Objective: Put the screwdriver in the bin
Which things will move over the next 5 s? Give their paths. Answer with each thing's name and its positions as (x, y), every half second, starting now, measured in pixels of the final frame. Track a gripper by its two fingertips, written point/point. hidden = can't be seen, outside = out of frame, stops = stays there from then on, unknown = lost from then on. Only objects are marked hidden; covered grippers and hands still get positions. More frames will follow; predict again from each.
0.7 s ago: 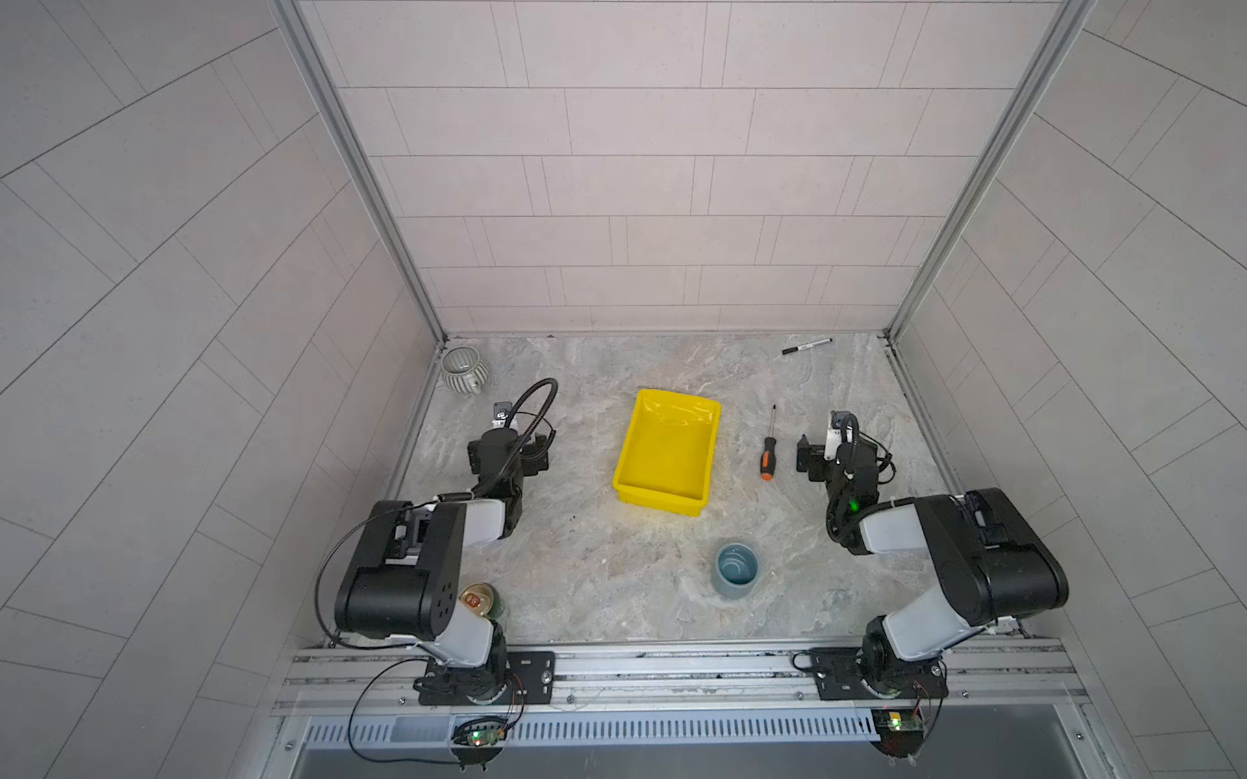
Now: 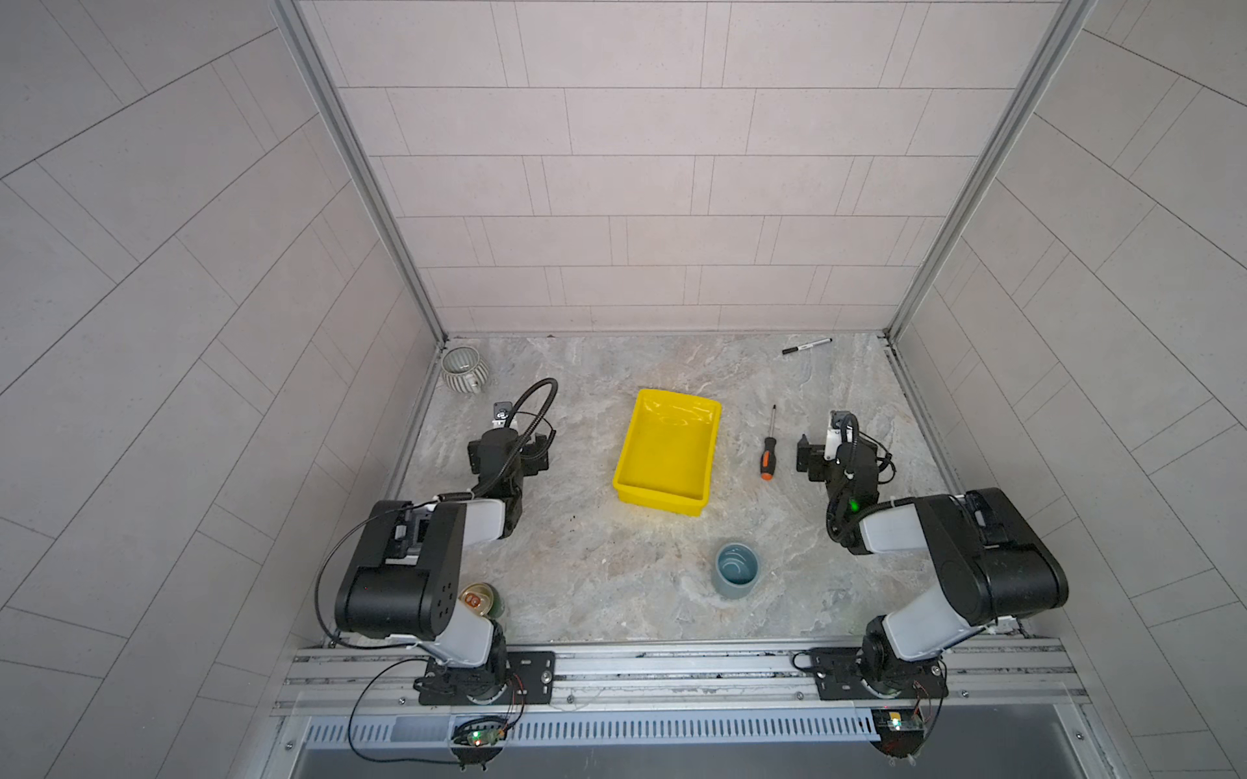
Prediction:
left gripper: (473, 440)/(553, 432) (486, 431)/(563, 426) (499, 422)/(573, 420) (504, 422)/(578, 423) (495, 433)/(567, 431) (487, 441)/(548, 433) (492, 453)/(545, 443) (496, 461)/(545, 449) stops
right gripper: (803, 436)/(875, 442) (819, 430)/(889, 441) (834, 423)/(903, 441) (834, 441)/(902, 458) (829, 469)/(894, 481) (808, 440)/(858, 455) (758, 442)/(800, 453) (753, 458)/(785, 464) (760, 458)/(777, 462) (762, 458)/(779, 462) (751, 462)/(768, 466)

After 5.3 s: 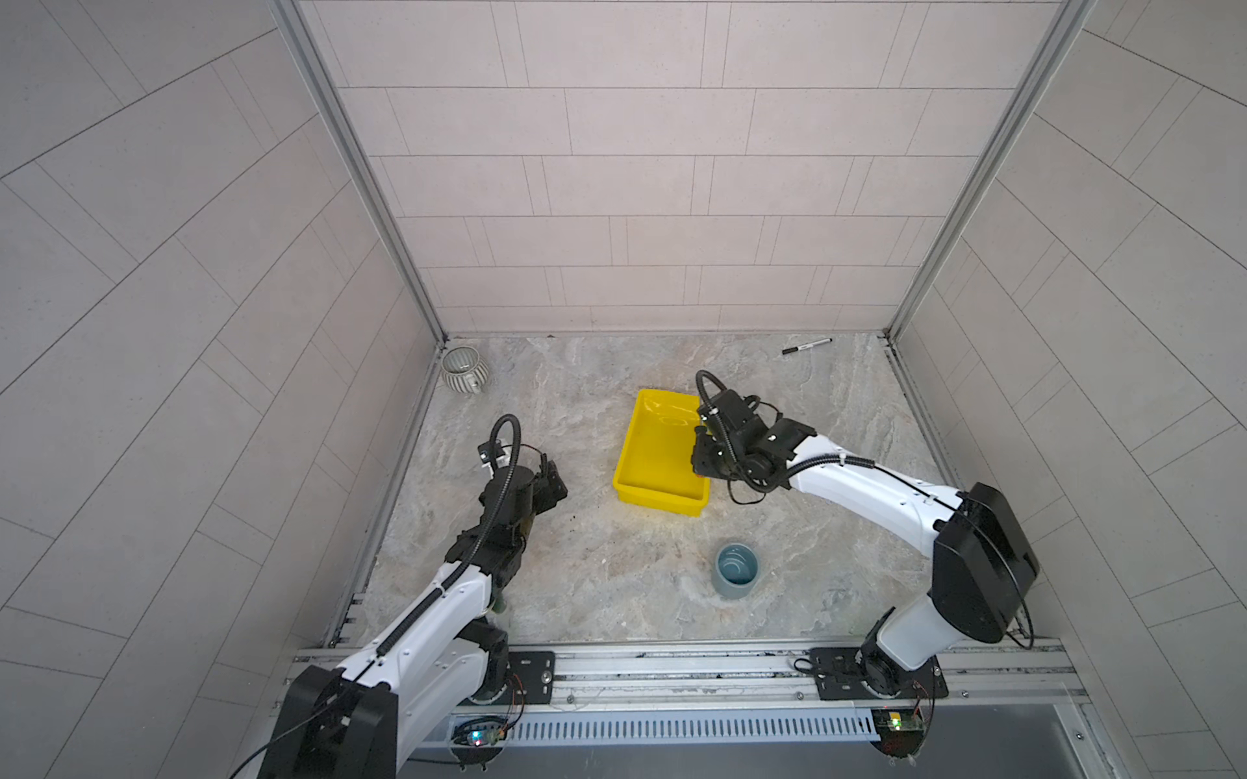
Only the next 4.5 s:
black and orange screwdriver: hidden hidden hidden (659, 454) (670, 464) (682, 462) stops
left gripper: (497, 465)/(546, 456) (497, 465)/(546, 456) (497, 465)/(546, 456) (497, 465)/(546, 456) (575, 460)/(598, 477) (643, 467)/(670, 489) (579, 463)/(628, 465) (523, 461)/(595, 450) (482, 438)/(563, 436) (477, 436)/(555, 434)
right gripper: (696, 464)/(713, 467) (659, 464)/(674, 465) (659, 464)/(674, 465) (655, 458)/(682, 464) (719, 430)/(750, 440) (844, 432)/(892, 450) (827, 438)/(890, 449) (810, 441)/(884, 446) stops

